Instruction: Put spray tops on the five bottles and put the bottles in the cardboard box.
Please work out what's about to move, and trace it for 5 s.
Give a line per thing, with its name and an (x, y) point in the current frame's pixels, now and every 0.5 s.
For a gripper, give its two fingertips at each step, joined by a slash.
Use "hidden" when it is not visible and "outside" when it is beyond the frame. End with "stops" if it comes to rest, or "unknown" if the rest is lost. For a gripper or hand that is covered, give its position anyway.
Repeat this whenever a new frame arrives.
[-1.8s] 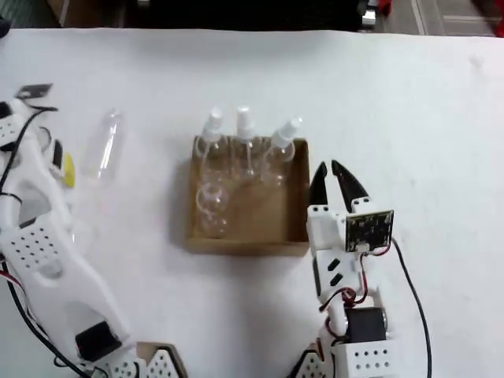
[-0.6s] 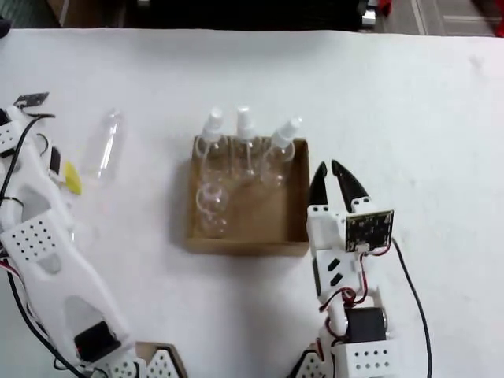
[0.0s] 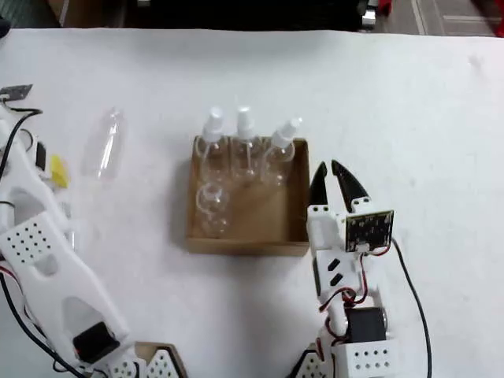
white spray top with tube: hidden hidden hidden hidden hidden (61, 112) (184, 112) (281, 139) (302, 158) (301, 163) (220, 107)
left gripper: (41, 188)/(66, 187) (46, 197)/(69, 196) (44, 190)/(62, 191) (41, 184)/(55, 185) (41, 146)/(60, 145) (41, 100)/(67, 95) (175, 87)/(201, 91) (283, 114)/(307, 127) (307, 136)/(329, 151) (307, 141)/(326, 162) (213, 77)/(239, 90)
right gripper: (324, 161)/(333, 160) (324, 161)/(333, 160) (324, 161)/(333, 160) (324, 161)/(333, 160) (316, 166)/(326, 164) (306, 173)/(316, 169) (288, 192)/(298, 188) (287, 196)/(335, 177) (301, 187)/(359, 167) (307, 183)/(366, 164) (288, 190)/(326, 173)

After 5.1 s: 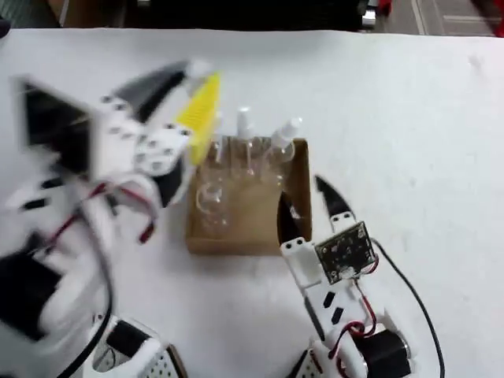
white spray top with tube: (200, 93) (174, 119) (159, 141) (186, 147) (200, 152) (200, 152) (198, 150) (204, 156) (201, 160) (205, 174) (209, 185)
left gripper: (190, 61)/(218, 72) (160, 87)/(187, 97) (142, 109)/(168, 118) (172, 116)/(196, 127) (190, 121)/(212, 131) (190, 120)/(213, 129) (187, 117)/(209, 127) (195, 131)/(217, 139) (191, 140)/(211, 144) (193, 151)/(220, 158) (163, 167)/(199, 175)
right gripper: (283, 191)/(316, 175) (306, 174)/(327, 166) (326, 161)/(337, 158) (331, 160)/(342, 158) stops

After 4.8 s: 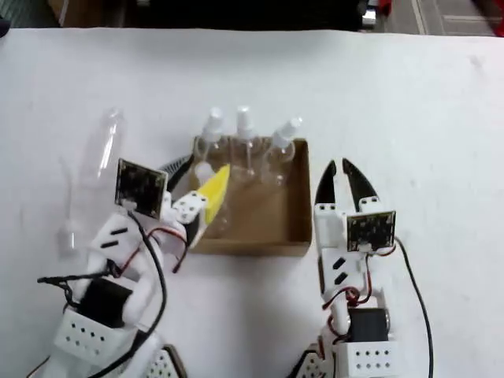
left gripper: (194, 154)/(229, 165) (116, 187)/(154, 191) (79, 210)/(120, 211) (92, 213)/(136, 215) (85, 214)/(128, 212) (58, 222)/(100, 212) (73, 191)/(120, 190) (89, 134)/(133, 140) (92, 118)/(133, 122) (92, 113)/(131, 115) (94, 111)/(131, 113)

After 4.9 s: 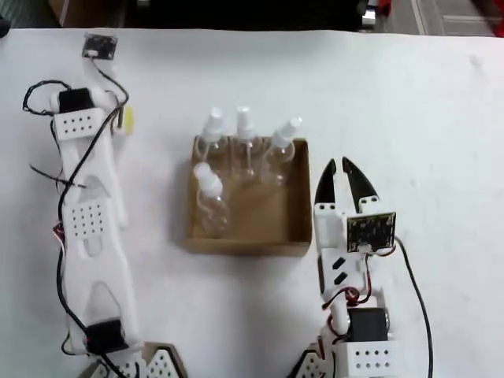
clear plastic bottle: hidden hidden hidden (88, 126) (117, 151) (162, 155) (208, 160) (254, 164) (285, 149) (279, 146) (273, 144)
left gripper: (92, 109)/(130, 109) (100, 119)/(133, 130) (100, 112)/(127, 127) (88, 80)/(107, 87) (100, 72)/(131, 79) (148, 86)/(176, 96) (196, 99)/(222, 112) (244, 113)/(268, 129) (258, 131)/(281, 146) (268, 122)/(290, 137) (278, 114)/(298, 129)
right gripper: (333, 158)/(344, 157) (333, 158)/(344, 157) (333, 158)/(344, 157) (333, 158)/(344, 157) (334, 156)/(345, 154) (300, 177)/(310, 173) (266, 197)/(275, 192) (232, 218)/(240, 211) (272, 183)/(281, 180) (333, 179)/(341, 177) (394, 174)/(401, 175)

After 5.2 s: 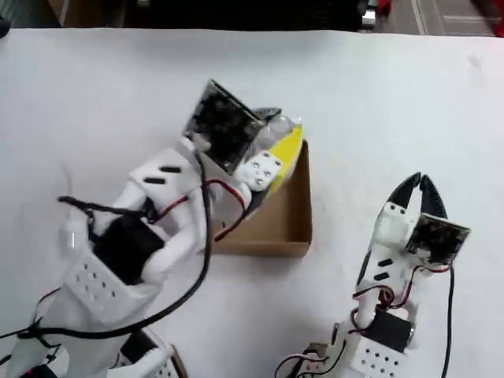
clear plastic bottle: (270, 143) (282, 163) (284, 178) (281, 192) (279, 202) (277, 208) (276, 212) (276, 215) (278, 216) (277, 217) (275, 219)
left gripper: (282, 110)/(302, 126) (290, 139)/(310, 152) (290, 156)/(309, 166) (288, 167)/(305, 179) (285, 175)/(302, 188) (282, 182)/(299, 195) (283, 185)/(300, 197) (285, 188)/(303, 198) (286, 190)/(305, 202) (285, 190)/(306, 204) (274, 186)/(301, 205)
right gripper: (419, 172)/(425, 174) (403, 172)/(409, 173) (394, 171)/(399, 172) (392, 170)/(398, 171) (390, 170)/(395, 171) (386, 169)/(392, 170) stops

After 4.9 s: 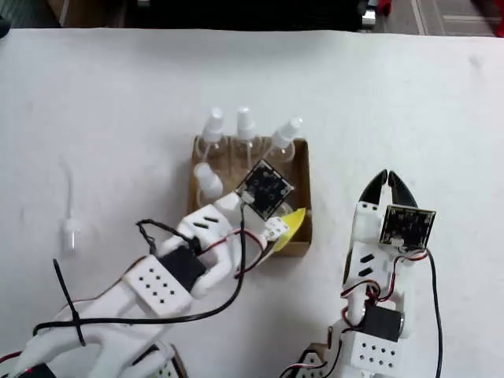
left gripper: (279, 189)/(306, 208) (257, 175)/(285, 192) (235, 161)/(264, 176) (156, 147)/(190, 160) (62, 174)/(102, 194) (37, 203)/(75, 220) (31, 230)/(64, 241) (25, 251)/(55, 256) (26, 247)/(56, 245) (27, 243)/(57, 233) (28, 238)/(59, 222)
right gripper: (386, 169)/(391, 170) (381, 169)/(386, 170) (376, 170)/(381, 171) stops

